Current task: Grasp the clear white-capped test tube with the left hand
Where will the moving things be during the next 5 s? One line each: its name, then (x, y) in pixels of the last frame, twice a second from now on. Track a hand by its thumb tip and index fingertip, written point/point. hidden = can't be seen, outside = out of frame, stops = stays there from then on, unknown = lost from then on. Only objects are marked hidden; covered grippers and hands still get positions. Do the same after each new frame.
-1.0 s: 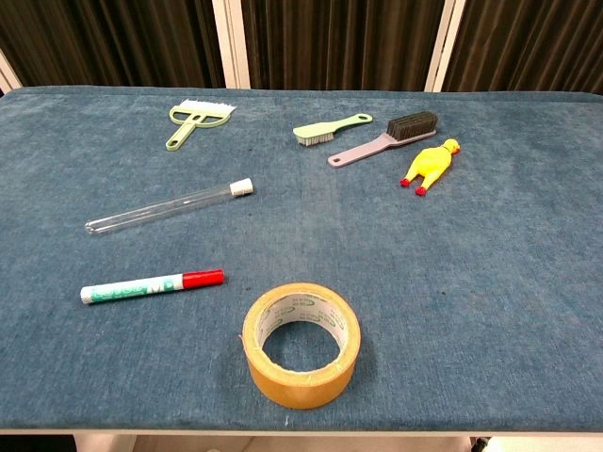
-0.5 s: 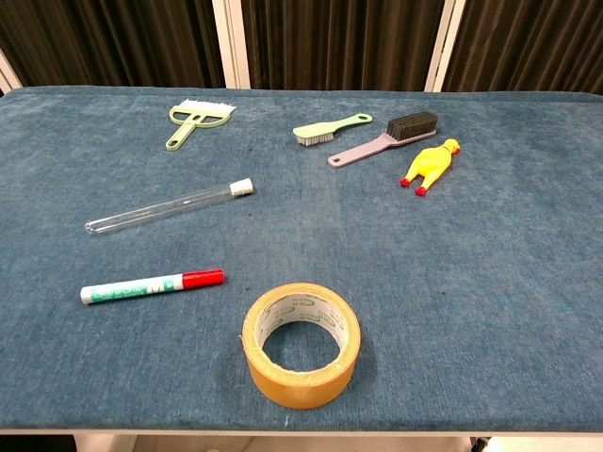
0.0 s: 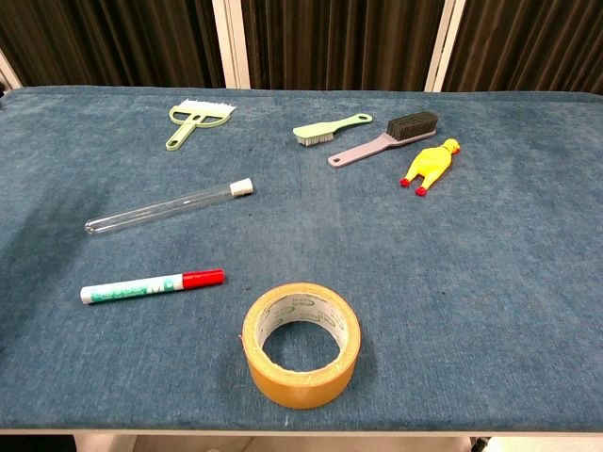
clear white-capped test tube: (170, 206) (170, 206) (170, 206) (170, 206) (170, 206) (170, 207) (170, 209) (169, 207) (171, 204) (149, 144) (126, 83)
five-fingered robot hand: outside (145, 161)/(156, 125) (146, 188)/(155, 155) (159, 208)/(167, 179) (171, 216)/(178, 191) (176, 216)/(182, 196) (176, 215)/(181, 199) (177, 213)/(181, 198) (180, 210)/(186, 198) (154, 148)/(155, 137) (128, 86)/(124, 75)

